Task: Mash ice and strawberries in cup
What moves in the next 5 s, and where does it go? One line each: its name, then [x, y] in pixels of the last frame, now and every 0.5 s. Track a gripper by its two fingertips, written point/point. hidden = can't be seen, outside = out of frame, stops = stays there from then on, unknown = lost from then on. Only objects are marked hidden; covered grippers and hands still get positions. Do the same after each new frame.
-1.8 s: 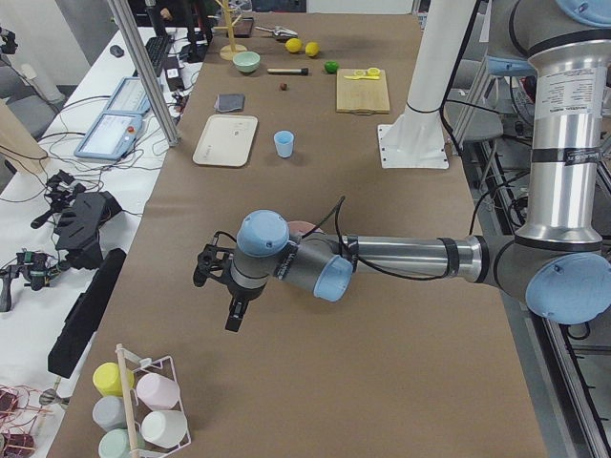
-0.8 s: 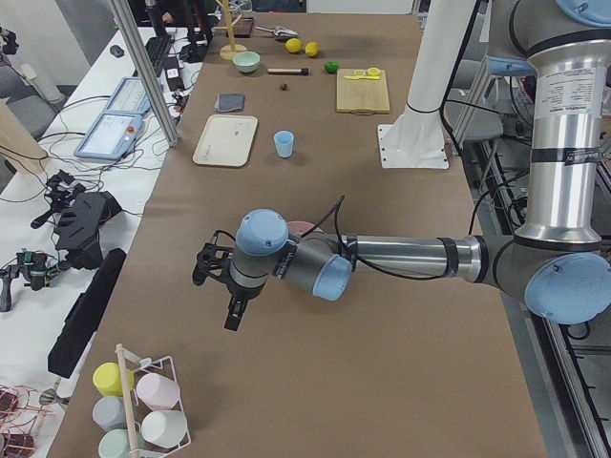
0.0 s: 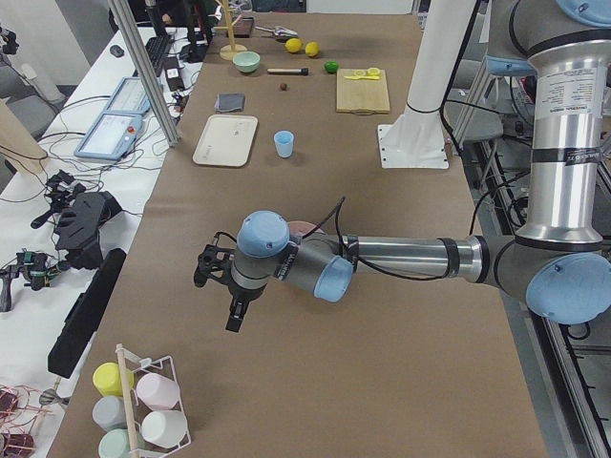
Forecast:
robot's left gripper: [233, 325]/[244, 291] [231, 322]/[242, 289] [226, 314]/[238, 281] [223, 314]/[236, 281] [224, 315]/[235, 282] [230, 318]/[241, 284] [230, 315]/[240, 281] [232, 294]/[240, 262] [257, 258]/[260, 230] [279, 247]/[279, 221] [288, 243]/[285, 220]

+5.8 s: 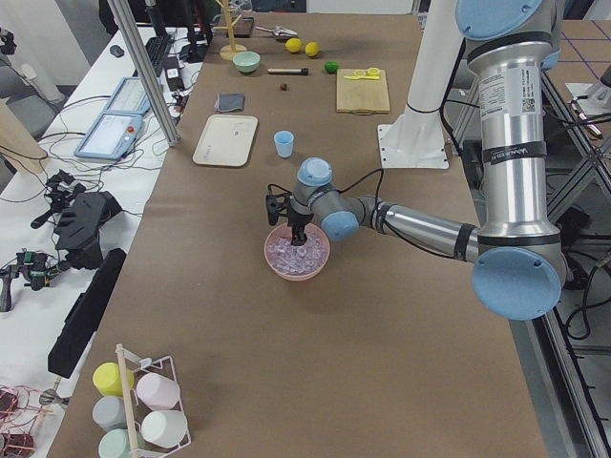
clear ice cube: [309, 248] [309, 248] [309, 248] [309, 248] [309, 248] [309, 248] [309, 248] [308, 246] [305, 244] [302, 235] [293, 201]
robot's left gripper: [293, 244]/[290, 228] [298, 245]/[295, 227] [302, 245]/[298, 228] [304, 248]/[301, 231] [304, 247]/[301, 230] [304, 247]/[301, 230] [305, 247]/[302, 231] [304, 242]/[303, 235] [301, 238]/[300, 233] [295, 241]/[294, 235] [277, 213]/[275, 207]

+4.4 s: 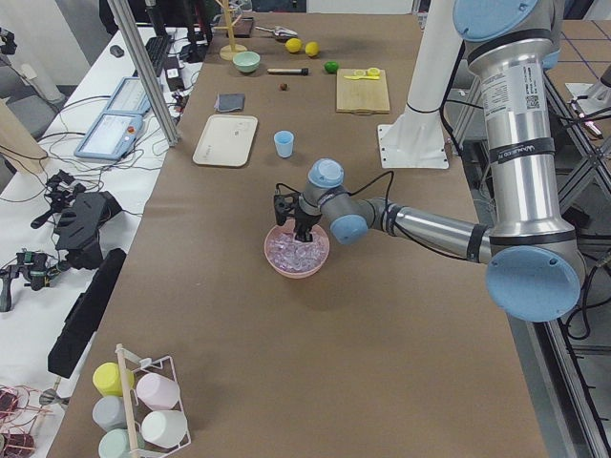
clear ice cube: [304, 242] [295, 209] [286, 175] [277, 141] [282, 137] hidden hidden hidden hidden hidden hidden
robot's left gripper: [297, 239]/[296, 233] [282, 225]/[281, 219] [266, 168]/[265, 162] [272, 141]/[271, 136] [279, 136]/[278, 132] [281, 137]/[280, 132] [284, 140]/[280, 125] [279, 150]/[278, 131] [277, 191]/[278, 171] [284, 235]/[286, 212] [285, 242]/[287, 219]

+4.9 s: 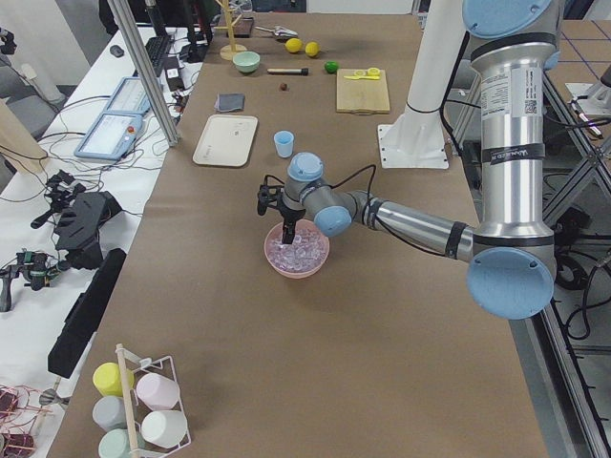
robot's left gripper: [285, 242]/[286, 219] [286, 243]/[288, 222] [289, 243]/[291, 223] [291, 244]/[293, 225] [293, 246]/[295, 228] [294, 248]/[296, 232] [297, 244]/[298, 234] [297, 242]/[298, 235] [295, 240]/[295, 234] [276, 221]/[277, 215] [262, 165]/[262, 159]

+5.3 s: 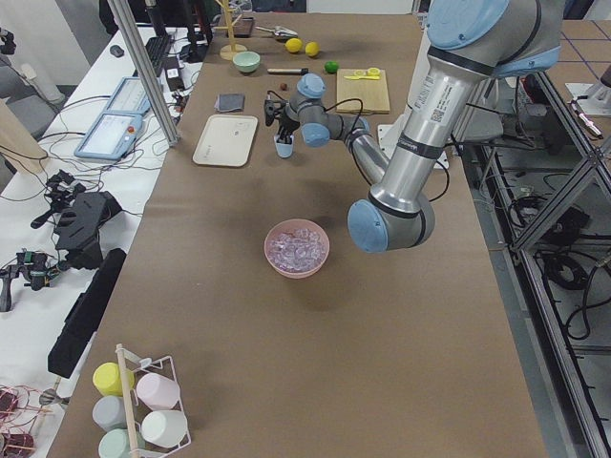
robot's left gripper: [277, 143]/[277, 138] [280, 135]/[280, 131] [282, 136]/[282, 131] [284, 141]/[283, 123] [278, 175]/[281, 156] [288, 242]/[293, 219] [292, 264]/[297, 240] [293, 260]/[298, 237] [296, 258]/[302, 236] [296, 259]/[301, 241] [295, 261]/[300, 243]

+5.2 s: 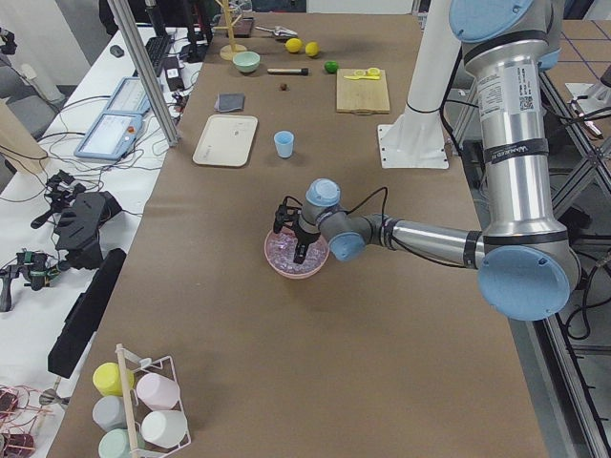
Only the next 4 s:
robot's left gripper: [296, 262]/[300, 244] [297, 261]/[301, 244] [298, 259]/[302, 245] [300, 258]/[303, 248] [303, 254]/[305, 248] [286, 240]/[287, 234] [260, 174]/[261, 168] [280, 140]/[280, 134] [283, 132]/[283, 127]

